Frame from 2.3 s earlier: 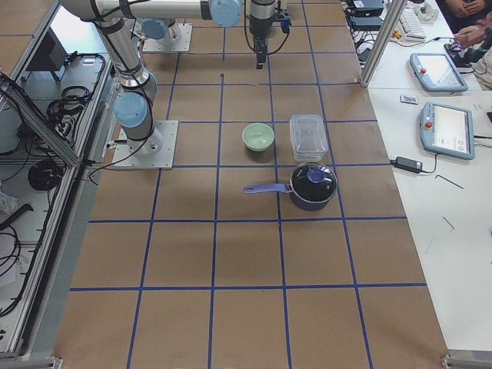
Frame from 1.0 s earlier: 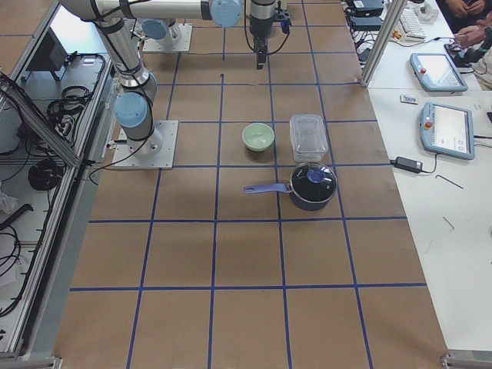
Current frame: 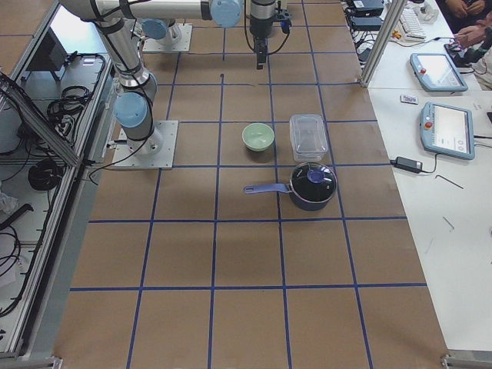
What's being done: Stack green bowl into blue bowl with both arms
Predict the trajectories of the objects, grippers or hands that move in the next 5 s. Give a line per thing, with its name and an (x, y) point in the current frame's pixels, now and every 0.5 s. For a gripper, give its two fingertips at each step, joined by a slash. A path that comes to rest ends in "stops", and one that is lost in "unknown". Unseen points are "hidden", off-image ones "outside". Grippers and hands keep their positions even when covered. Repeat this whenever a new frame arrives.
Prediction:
blue bowl: hidden hidden hidden hidden hidden hidden hidden hidden (263, 25) (266, 28) (270, 33)
left gripper: outside outside outside outside outside outside outside outside (263, 31)/(264, 27) (266, 34)/(267, 31) (271, 40)/(271, 37)
right gripper: (259, 69)/(261, 65) (259, 69)/(261, 65) (259, 69)/(261, 65) (264, 81)/(266, 76) (268, 94)/(271, 89) (273, 107)/(276, 101) (271, 116)/(274, 111) (269, 126)/(272, 121) (267, 133)/(270, 128) (265, 136)/(267, 132) (267, 131)/(269, 128)

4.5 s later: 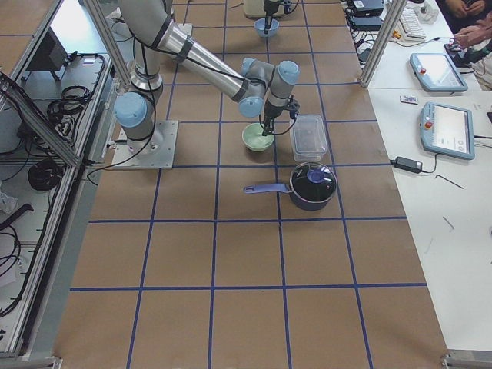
green bowl: (258, 137) (265, 140) (272, 137) (279, 134) (282, 124) (285, 113) (286, 100) (283, 84) (281, 68) (278, 68) (276, 72)
blue bowl: (266, 28) (270, 33) hidden hidden hidden hidden (273, 75) stops
right gripper: (264, 136)/(267, 132) (267, 131)/(269, 128) (273, 128)/(274, 124) (278, 124)/(279, 121) (281, 113)/(282, 110) (284, 103)/(285, 100) (284, 90)/(285, 87) (283, 75)/(283, 72) (281, 59)/(281, 56) stops

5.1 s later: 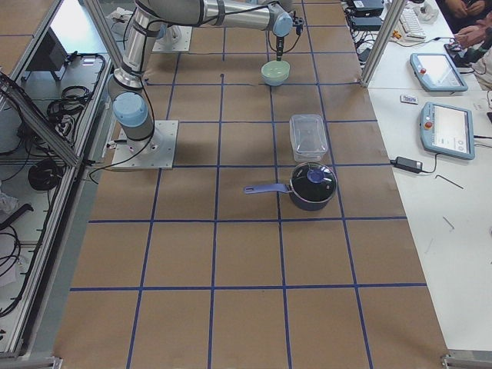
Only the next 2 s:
right gripper: (278, 63)/(279, 59) (287, 69)/(288, 65) (295, 76)/(296, 70) (289, 77)/(291, 72) (276, 77)/(278, 72)

